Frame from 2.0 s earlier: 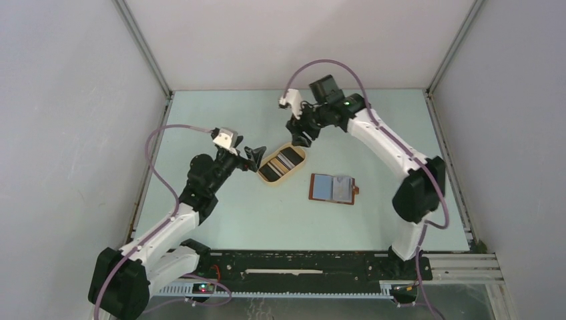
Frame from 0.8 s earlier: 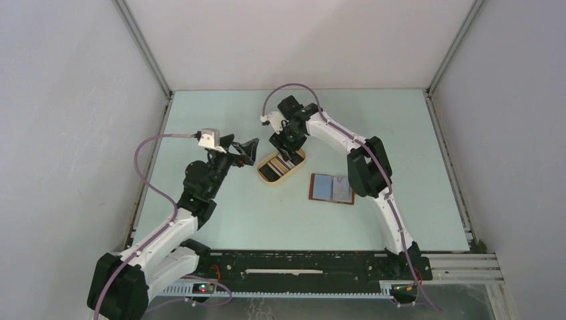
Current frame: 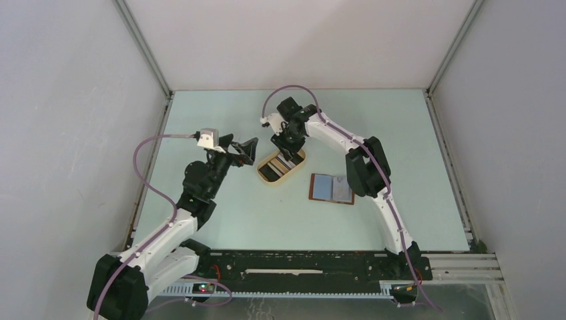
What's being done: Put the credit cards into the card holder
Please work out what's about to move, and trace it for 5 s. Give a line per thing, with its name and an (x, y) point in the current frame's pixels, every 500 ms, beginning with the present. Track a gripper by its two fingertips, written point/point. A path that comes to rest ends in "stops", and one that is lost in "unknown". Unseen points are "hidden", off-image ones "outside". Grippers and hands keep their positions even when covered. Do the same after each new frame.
black credit card: (293, 156) (293, 156) (293, 156) (293, 155) (295, 151) (296, 146) (296, 144) (298, 149) (313, 165) (316, 169) (316, 170)
robot's left gripper: (233, 135)/(255, 138) (233, 134)/(255, 138) (233, 134)/(255, 137) (232, 134)/(255, 137) (232, 134)/(255, 138) (232, 135)/(255, 138) (232, 135)/(255, 138) (235, 135)/(257, 139) (265, 151)/(278, 158) (294, 173)/(300, 178) (305, 171)/(308, 175)
robot's right gripper: (287, 160)/(292, 154) (287, 160)/(291, 155) (288, 159)/(291, 156) (291, 155)/(291, 154) (297, 148)/(297, 148) (299, 140)/(299, 140) (298, 139)/(298, 139) (299, 142)/(299, 142) (317, 159)/(317, 159) (323, 164)/(323, 164) (321, 164)/(321, 164)

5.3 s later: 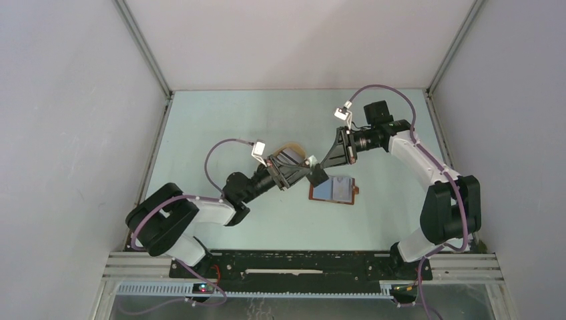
black credit card: (316, 171) (314, 182) (317, 199) (322, 204) (324, 201) (324, 196) (324, 197) (323, 199) (323, 200) (323, 195) (325, 181)
robot's left gripper: (310, 169)/(310, 169) (311, 179)/(311, 179) (315, 200)/(315, 200) (321, 200)/(321, 200) (321, 198)/(321, 198) (324, 195)/(324, 195) (319, 189)/(320, 194) (315, 184)/(316, 190) (317, 188)/(318, 192) (320, 190)/(320, 190) (324, 171)/(324, 171)
robot's right gripper: (320, 166)/(320, 166) (327, 176)/(327, 167) (336, 199)/(335, 182) (334, 195)/(334, 180) (332, 192)/(333, 179) (329, 193)/(329, 187) (326, 195)/(326, 195) (325, 197)/(325, 197) (325, 197)/(325, 197) (328, 200)/(327, 194) (344, 182)/(344, 182)

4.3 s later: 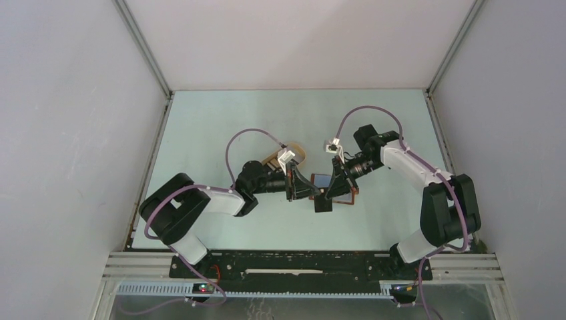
black credit card: (323, 200) (324, 186) (325, 181) (326, 179) (326, 179) (325, 180) (325, 182) (325, 184) (327, 186) stops
robot's left gripper: (321, 191)/(321, 191) (320, 182)/(320, 182) (323, 174)/(323, 174) (325, 171)/(325, 171) (324, 170)/(324, 170) (323, 172)/(323, 172) (322, 174)/(322, 174) (322, 176)/(322, 176) (324, 179)/(324, 179) stops
robot's right gripper: (325, 197)/(325, 197) (344, 184)/(346, 177) (344, 187)/(344, 187) stops

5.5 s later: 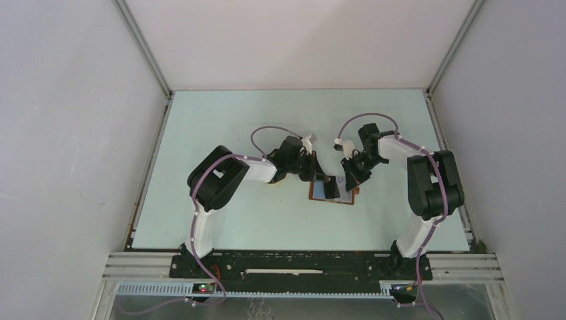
robot's right gripper: (347, 190)/(347, 190) (347, 190)/(347, 190) (347, 190)/(347, 190) (346, 190)/(347, 189) (332, 187)/(332, 186) (318, 193)/(318, 193) (320, 187)/(320, 187) (322, 188)/(322, 188) (326, 188)/(326, 188) (331, 186)/(331, 186) (339, 185)/(339, 185)

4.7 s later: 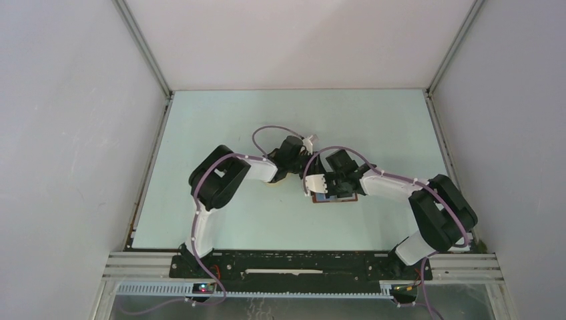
robot's left gripper: (326, 180)/(330, 180) (319, 179)/(324, 179) (318, 173)/(321, 173) (329, 185)/(329, 185) (327, 186)/(327, 186) (321, 176)/(323, 177) (278, 144)/(296, 151) (252, 150)/(274, 153) stops
robot's right gripper: (334, 185)/(334, 185) (340, 186)/(340, 186) (340, 189)/(340, 188) (340, 193)/(340, 192) (342, 191)/(342, 191) (342, 186)/(342, 183) (334, 177)/(338, 153) (294, 148)/(299, 134) (284, 156)/(290, 146) (285, 161)/(291, 152) (286, 162)/(292, 154)

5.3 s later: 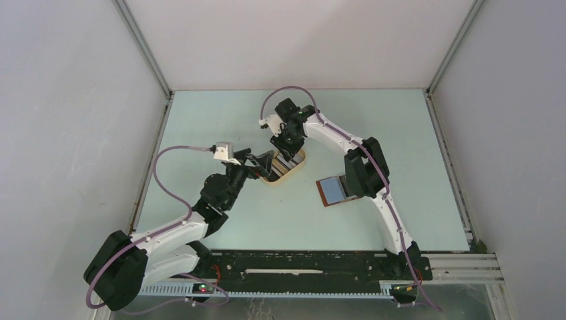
robot's right gripper: (287, 161)/(291, 155) (287, 159)/(289, 157) (286, 160)/(288, 158) (287, 159)/(287, 159) (286, 158)/(286, 158) (285, 158)/(290, 151) (287, 160)/(292, 154) (288, 159)/(289, 157) (287, 158)/(288, 157) (290, 153)/(290, 153) (295, 146)/(295, 146)

